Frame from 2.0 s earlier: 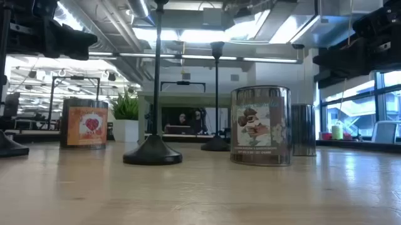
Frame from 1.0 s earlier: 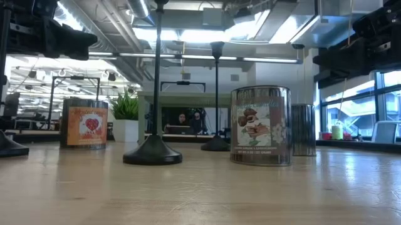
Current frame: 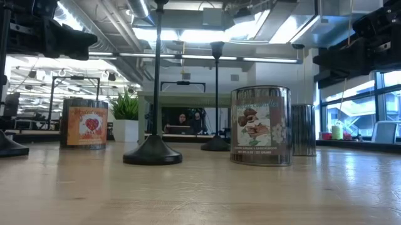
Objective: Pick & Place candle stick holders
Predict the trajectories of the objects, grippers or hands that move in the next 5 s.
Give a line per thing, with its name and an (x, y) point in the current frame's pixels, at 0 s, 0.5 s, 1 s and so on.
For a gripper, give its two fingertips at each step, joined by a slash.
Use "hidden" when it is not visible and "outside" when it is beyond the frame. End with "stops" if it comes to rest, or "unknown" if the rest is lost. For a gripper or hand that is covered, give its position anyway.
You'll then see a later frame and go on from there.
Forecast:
robot's left gripper: (96, 40)/(95, 40) (96, 40)/(95, 40) (96, 40)/(95, 40) (96, 40)/(95, 40) (96, 40)/(95, 40) (100, 43)/(99, 43) (100, 39)/(99, 39) (99, 25)/(98, 25) (99, 17)/(99, 17) (103, 19)/(100, 15) (104, 14)/(102, 8)
robot's right gripper: (312, 61)/(312, 61) (312, 61)/(312, 61) (312, 61)/(312, 61) (312, 61)/(312, 61) (312, 61)/(312, 61) (312, 61)/(312, 61) (312, 61)/(312, 61) (312, 61)/(312, 61) (312, 61)/(312, 61) (313, 57)/(313, 57) (310, 43)/(310, 43)

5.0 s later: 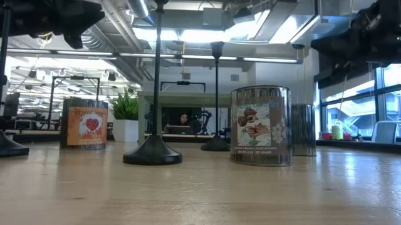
black candlestick holder: hidden hidden hidden hidden hidden hidden hidden hidden hidden (337, 45) (320, 44)
robot's left gripper: (104, 14)/(102, 8) (102, 9)/(99, 3) (103, 10)/(100, 4) (103, 10)/(99, 3) (103, 12)/(100, 6) (100, 8)/(96, 1) stops
robot's right gripper: (310, 43)/(310, 43) (325, 10)/(322, 13) outside outside outside outside outside outside outside outside/(373, 1) outside

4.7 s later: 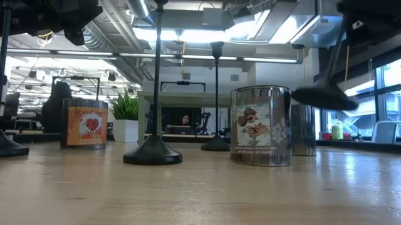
black candlestick holder: (337, 45) (308, 43) (280, 42) (251, 40) (242, 64) (239, 67) stops
robot's right gripper: (338, 2)/(334, 5) outside outside (248, 39)/(249, 39) (238, 63)/(239, 63) (235, 68)/(236, 68) (233, 68)/(236, 69) (232, 68)/(237, 69) (247, 54)/(251, 56) (255, 50)/(250, 58) (221, 79)/(222, 83)

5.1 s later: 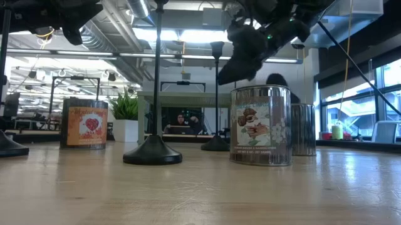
black candlestick holder: (217, 97) (216, 82) (217, 69) (218, 62) (220, 56) (218, 63) (216, 65) (211, 66) stops
robot's left gripper: (102, 7)/(99, 0) (102, 7)/outside (102, 7)/outside (102, 7)/(99, 0) (102, 7)/(99, 0) (102, 7)/(99, 0) (102, 7)/(99, 0) (102, 7)/(99, 0) (102, 7)/(99, 0) (107, 2)/outside (97, 21)/(93, 16)
robot's right gripper: (215, 79)/(216, 83) (212, 82)/(212, 83) (217, 41)/(217, 41) (230, 16)/(230, 16) (222, 48)/(222, 48) (218, 55)/(218, 55) (217, 55)/(220, 56) (216, 55)/(220, 55) (224, 27)/(229, 29) (271, 4)/(270, 10) (278, 13)/(276, 19)

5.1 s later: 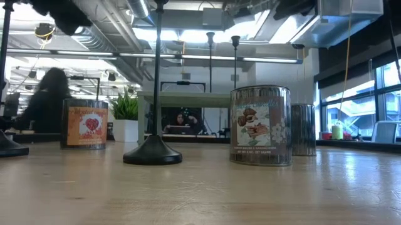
black candlestick holder: (4, 77) (4, 77) (4, 77) (4, 77) (4, 77) (14, 69) (30, 55) (47, 42) (121, 20) (177, 19) (187, 55)
robot's left gripper: (91, 27)/(86, 21) (82, 21)/(76, 13) outside (43, 32)/(35, 24) (19, 67)/(6, 57) (20, 57)/(4, 46) (14, 39)/outside (43, 11)/(41, 9) outside outside (187, 39)/(188, 39)
robot's right gripper: (276, 13)/(274, 19) (272, 10)/(271, 16) (264, 17)/(263, 23) (264, 18)/(262, 23) (264, 18)/(262, 23) (262, 16)/(261, 21) (262, 15)/(261, 21) (262, 15)/(260, 21) (257, 8)/(256, 15) stops

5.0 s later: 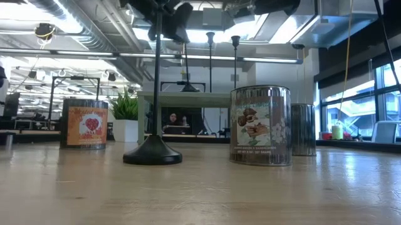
black candlestick holder: (187, 55) (188, 62) (191, 65) stops
black candlestick holder: (156, 81) (156, 81) (156, 81) (156, 81) (156, 81) (156, 81) (156, 81) (160, 76) (179, 49) (179, 13) (167, 31)
robot's left gripper: (187, 39)/(188, 39) (189, 49)/(189, 49) (188, 49)/(190, 49) (189, 44)/(190, 44) (150, 31)/(150, 30) (132, 69)/(129, 65) (139, 73)/(129, 68) (167, 71)/(158, 65) (176, 35)/(176, 35) outside (163, 22)/(163, 22)
robot's right gripper: (256, 7)/(255, 14) (257, 8)/(256, 15) (257, 8)/(256, 15) (258, 10)/(257, 17) (262, 21)/(261, 26) (265, 40)/(265, 45) stops

